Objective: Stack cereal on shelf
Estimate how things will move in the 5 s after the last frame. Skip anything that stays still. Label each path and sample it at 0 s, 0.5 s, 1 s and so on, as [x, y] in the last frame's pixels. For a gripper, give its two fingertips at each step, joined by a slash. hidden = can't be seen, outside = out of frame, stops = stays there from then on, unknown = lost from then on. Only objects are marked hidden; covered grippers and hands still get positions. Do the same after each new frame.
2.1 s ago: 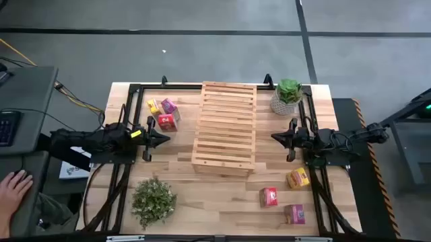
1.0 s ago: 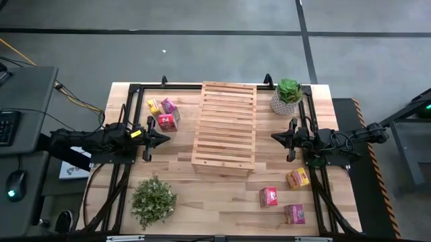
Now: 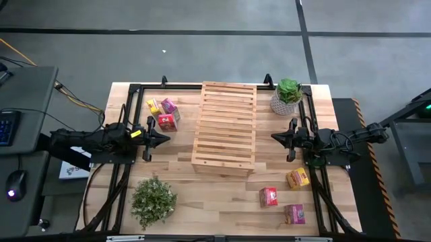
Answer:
robot's left gripper: [170, 139]/[170, 139] [170, 139]/[170, 139] [170, 139]/[170, 139] [169, 138]/[169, 138] [168, 118]/[169, 122] [164, 114]/[169, 124] [165, 110]/[168, 122] [164, 112]/[166, 123] [165, 115]/[166, 126] [164, 119]/[165, 124] [165, 116]/[166, 121]

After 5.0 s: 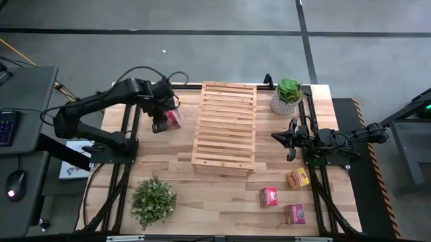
red cereal box: [171, 120] [195, 87] hidden hidden [211, 85] stops
robot's left gripper: [165, 116]/[166, 121] [192, 85]/[193, 92] [206, 85]/[205, 91] [206, 85]/[206, 92] [207, 79]/[207, 90] [208, 75]/[208, 87] [208, 75]/[208, 86] [209, 73]/[209, 84] [205, 69]/[207, 81] [201, 80]/[204, 91] [189, 92]/[192, 103]

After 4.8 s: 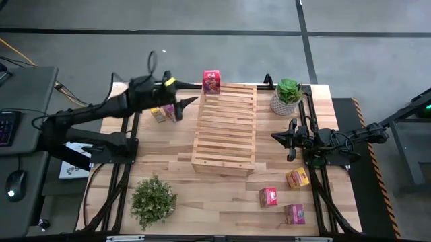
robot's left gripper: [194, 87]/[198, 98] [186, 87]/[191, 97] [192, 78]/[198, 87] [195, 81]/[201, 88] [204, 92]/[204, 93] [210, 96]/[210, 96] [206, 90]/[206, 90] [204, 86]/[204, 86] stops
robot's right gripper: [272, 135]/[272, 135] [278, 127]/[278, 127] [247, 95]/[247, 95] [226, 74]/[226, 74] [226, 69]/[226, 69] [220, 71]/[220, 71] [218, 74]/[218, 74] [217, 80]/[217, 80] [218, 86]/[218, 86] [216, 91]/[216, 91] [216, 94]/[216, 94]

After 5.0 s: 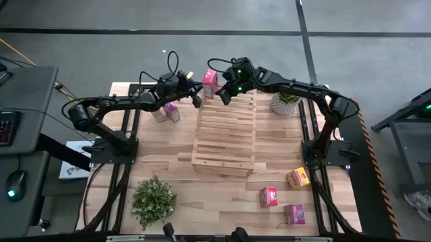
robot's left gripper: [205, 84]/[205, 84] [206, 93]/[206, 93] [203, 87]/[203, 87] [201, 85]/[201, 85] [192, 95]/[192, 95] [184, 101]/[184, 101] [187, 109]/[187, 109] stops
robot's right gripper: [216, 94]/[216, 94] [219, 86]/[219, 86] [217, 89]/[217, 89] [217, 91]/[217, 91] [241, 98]/[241, 98] [257, 127]/[257, 127] [257, 128]/[257, 126] [263, 146]/[267, 138] [272, 178]/[282, 174] [269, 184]/[280, 181] [266, 186]/[276, 183]

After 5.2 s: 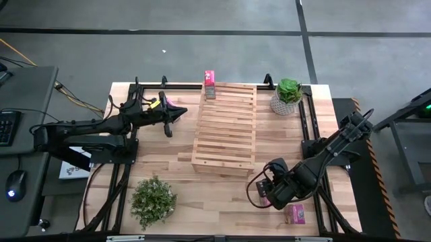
robot's right gripper: [265, 187]/[276, 184] [264, 187]/[274, 183] [269, 190]/[280, 187] [265, 197]/[276, 193] [267, 194]/[279, 192] [267, 195]/[279, 193] [267, 197]/[279, 195] [264, 195]/[275, 192] [264, 196]/[276, 193] [262, 194]/[273, 191] [263, 194]/[273, 191]

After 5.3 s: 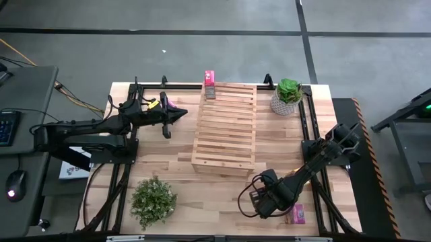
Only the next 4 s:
red cereal box: hidden [258, 198] [236, 180] [233, 116] [233, 88] [232, 88] [232, 88] [230, 88] [227, 86]
robot's right gripper: [265, 194]/[272, 192] [264, 206]/[269, 201] [236, 198]/[238, 189] [233, 98]/[239, 94] [229, 85]/[235, 83] [229, 87]/[235, 85] [229, 86]/[236, 84] [228, 85]/[237, 84] [222, 81]/[230, 80]

